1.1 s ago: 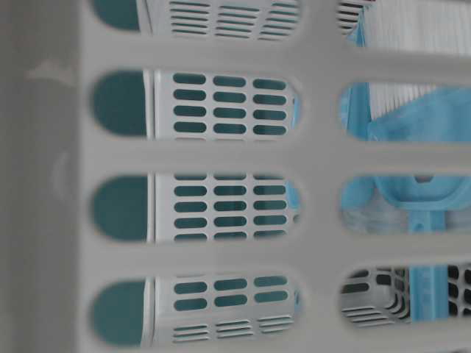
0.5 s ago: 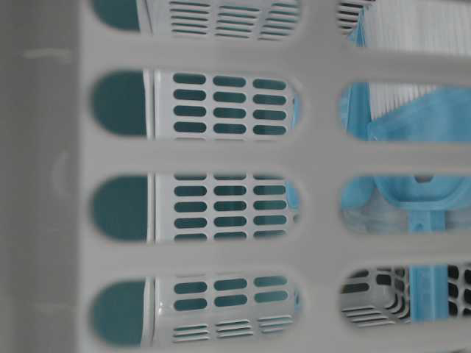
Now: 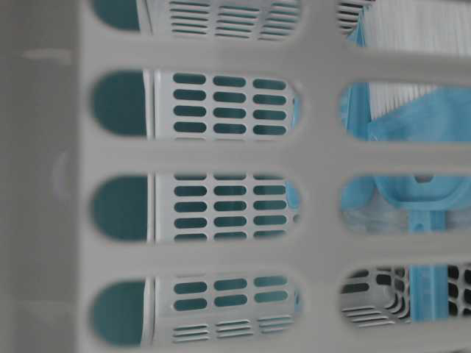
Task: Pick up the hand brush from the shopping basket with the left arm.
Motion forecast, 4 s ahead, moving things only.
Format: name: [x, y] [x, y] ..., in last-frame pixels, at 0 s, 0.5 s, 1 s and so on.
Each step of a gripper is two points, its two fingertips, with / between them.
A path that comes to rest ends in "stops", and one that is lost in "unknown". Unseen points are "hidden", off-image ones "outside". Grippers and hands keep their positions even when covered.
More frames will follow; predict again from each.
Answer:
blue hand brush with white bristles: [425, 134] [425, 134] [425, 134] [425, 134] [425, 134] [419, 132] [381, 125] [334, 116] hidden
black robot gripper: outside outside [347, 272]/[322, 237] [460, 292]/[423, 266] [470, 296]/[454, 275] [470, 296]/[453, 281] [450, 287]/[427, 277] [421, 275]/[394, 268] outside

